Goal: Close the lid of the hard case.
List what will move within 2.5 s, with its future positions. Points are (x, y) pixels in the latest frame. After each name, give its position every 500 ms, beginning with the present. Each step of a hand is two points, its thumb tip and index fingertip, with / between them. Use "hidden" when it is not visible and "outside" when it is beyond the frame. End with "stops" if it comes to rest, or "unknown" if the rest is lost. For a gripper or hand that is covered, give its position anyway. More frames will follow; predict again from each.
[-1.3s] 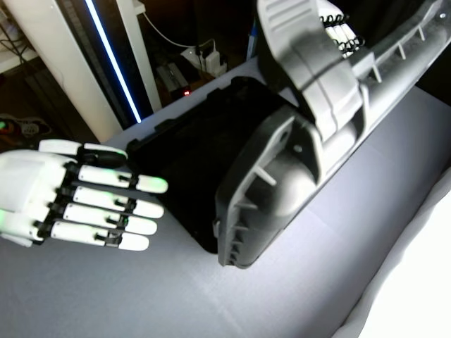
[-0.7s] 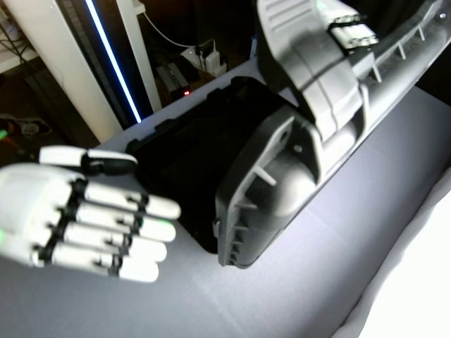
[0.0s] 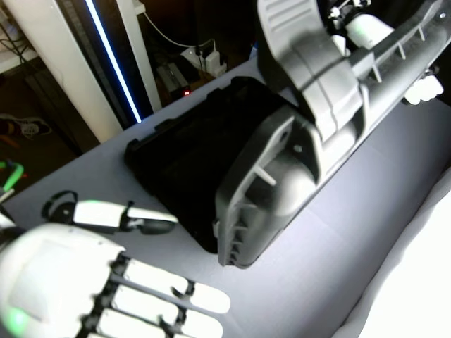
black hard case lid: (327, 131) (295, 126) (263, 120) (237, 119) (235, 131) (232, 144)
left robot hand: (175, 223)/(228, 303) (167, 196)/(234, 259) (158, 170)/(240, 215) (150, 150)/(240, 181) (140, 155)/(211, 191) (131, 161)/(183, 200)
right robot hand: (344, 79)/(413, 101) (332, 74)/(398, 97) (321, 68)/(383, 92) (309, 63)/(369, 86) (298, 60)/(357, 79) (287, 57)/(345, 71)

